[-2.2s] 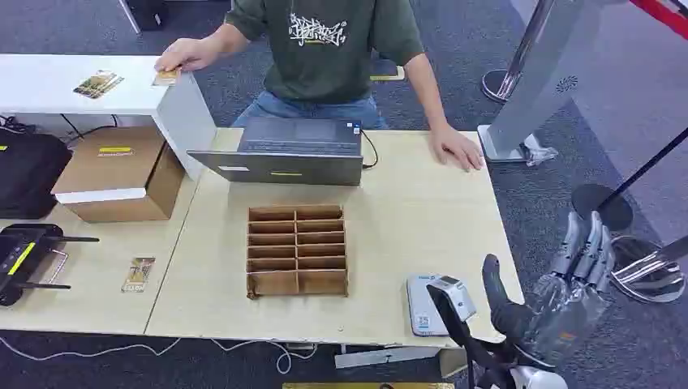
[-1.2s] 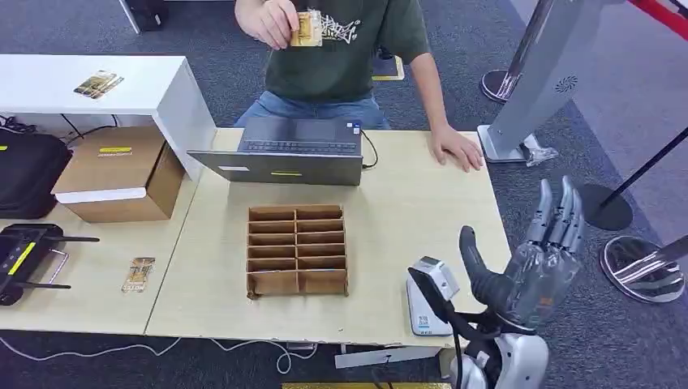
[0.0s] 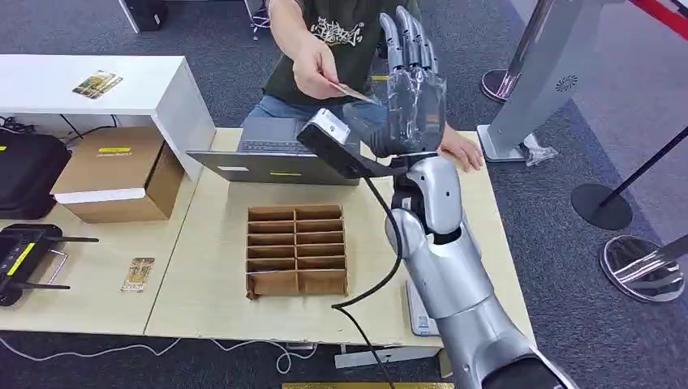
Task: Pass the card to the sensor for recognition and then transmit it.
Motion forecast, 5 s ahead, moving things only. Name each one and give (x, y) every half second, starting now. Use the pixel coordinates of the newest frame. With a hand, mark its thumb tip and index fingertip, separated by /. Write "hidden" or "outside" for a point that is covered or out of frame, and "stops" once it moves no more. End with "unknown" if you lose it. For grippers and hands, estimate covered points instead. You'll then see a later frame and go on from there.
gold printed card: (351, 92) (332, 103) (339, 91) (341, 95) (339, 110) (348, 119) (402, 115) (449, 146) (474, 195) (481, 231) (470, 261)
five-fingered robot hand: (348, 106)/(384, 15) (328, 114)/(360, 23) (339, 98)/(349, 56) (345, 99)/(346, 78) (347, 112)/(350, 94) (361, 120)/(364, 105) (417, 117)/(419, 103) (465, 148)/(466, 135) (489, 198)/(490, 186) (496, 234)/(498, 223) (485, 264)/(487, 253)
human hand on the left: (337, 83)/(338, 93) (316, 93)/(312, 103) (320, 85)/(323, 96) (282, 85)/(285, 94) (217, 90)/(213, 96) (164, 98)/(154, 100) (157, 109)/(149, 115) (153, 104)/(149, 115) stops

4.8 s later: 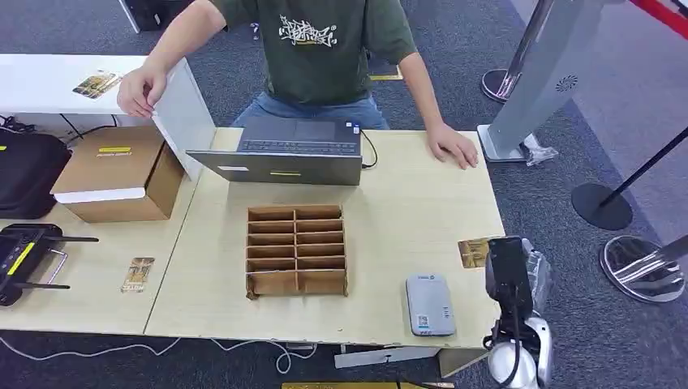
gold printed card: (478, 253) (458, 274) (445, 289) (444, 299) (445, 300) (441, 309) (441, 308) (451, 291) (469, 274) (481, 256) (472, 239)
five-fingered robot hand: (493, 256)/(496, 245) (473, 277)/(475, 266) (460, 292)/(462, 280) (458, 301)/(460, 289) (459, 302)/(461, 290) (456, 311)/(458, 299) (456, 309)/(458, 298) (467, 292)/(469, 280) (483, 275)/(488, 264) (494, 258)/(500, 248) (481, 241)/(486, 231)

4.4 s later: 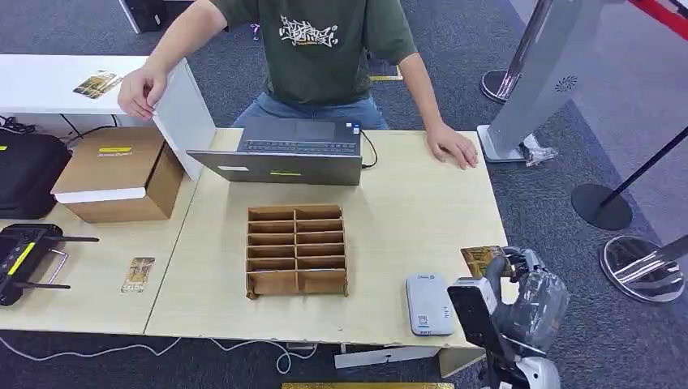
gold printed card: (483, 260) (474, 242) (465, 224) (443, 202) (401, 162) (373, 122) (337, 94) (313, 82) (291, 56) (178, 55) (156, 74)
five-fingered robot hand: (497, 261)/(503, 251) (483, 244)/(489, 234) (470, 227)/(474, 217) (445, 206)/(448, 195) (401, 165)/(403, 153) (371, 126)/(369, 113) (336, 99)/(333, 87) (315, 89)/(309, 76) (308, 107)/(300, 41) (313, 132)/(317, 51) (344, 155)/(376, 80)
human hand on the left: (151, 103)/(152, 116) (160, 106)/(156, 116) (170, 109)/(160, 116) (201, 106)/(188, 113) (284, 104)/(274, 114) (331, 94)/(326, 112) (329, 85)/(327, 103) (312, 76)/(311, 95) (284, 48)/(292, 69) (172, 41)/(166, 49) (151, 67)/(141, 59)

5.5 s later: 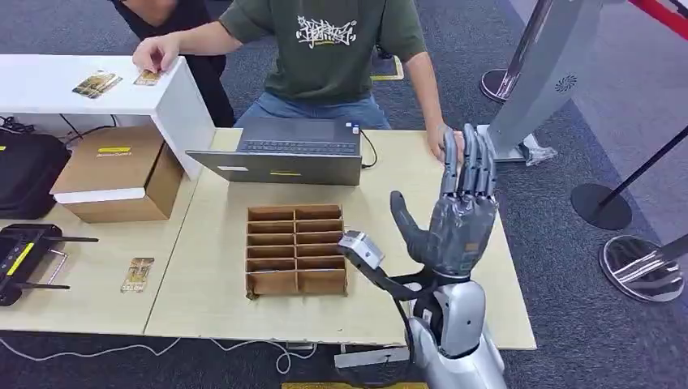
gold printed card: (149, 76) (150, 76) (152, 75) (155, 73) (158, 72) (160, 70) (162, 68) stops
five-fingered robot hand: (396, 193)/(448, 131) (432, 230)/(497, 177) (441, 257)/(506, 206) (432, 277)/(487, 223) (424, 296)/(468, 240) (403, 309)/(430, 253) (373, 317)/(379, 263) (344, 326)/(328, 273) (326, 315)/(308, 259) (314, 300)/(300, 240) (306, 296)/(298, 232)
human hand on the left: (163, 68)/(154, 71) (164, 67)/(154, 69) (166, 67)/(156, 69) (168, 67)/(159, 71) (170, 68)/(161, 72) (172, 68)/(163, 73) (173, 68)/(164, 72) stops

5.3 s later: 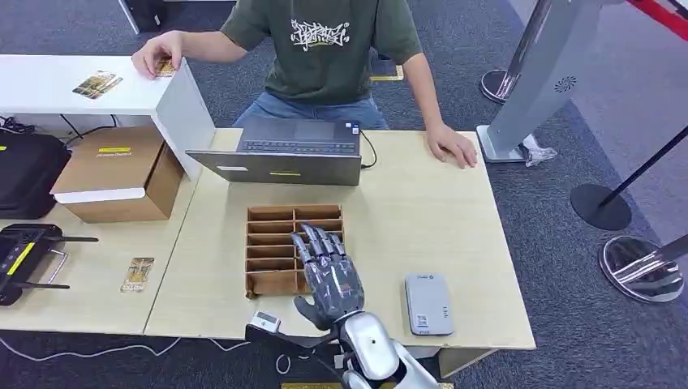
five-fingered robot hand: (298, 300)/(294, 234) (295, 300)/(291, 236) (293, 299)/(288, 237) (294, 296)/(284, 236) (297, 297)/(285, 240) (303, 291)/(290, 235) (325, 293)/(314, 236) (333, 294)/(325, 234) (332, 293)/(327, 232) (323, 276)/(314, 218) (327, 278)/(319, 220)

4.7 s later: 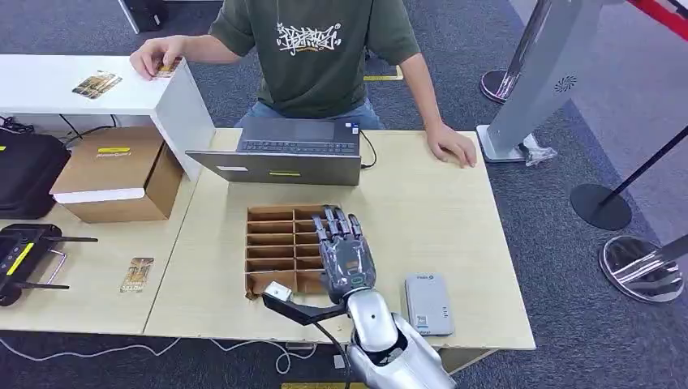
five-fingered robot hand: (325, 276)/(316, 218) (328, 279)/(320, 221) (320, 276)/(308, 222) (321, 276)/(311, 222) (321, 278)/(310, 222) (320, 279)/(310, 221) (320, 283)/(309, 225) (319, 287)/(309, 229) (318, 291)/(308, 233) stops

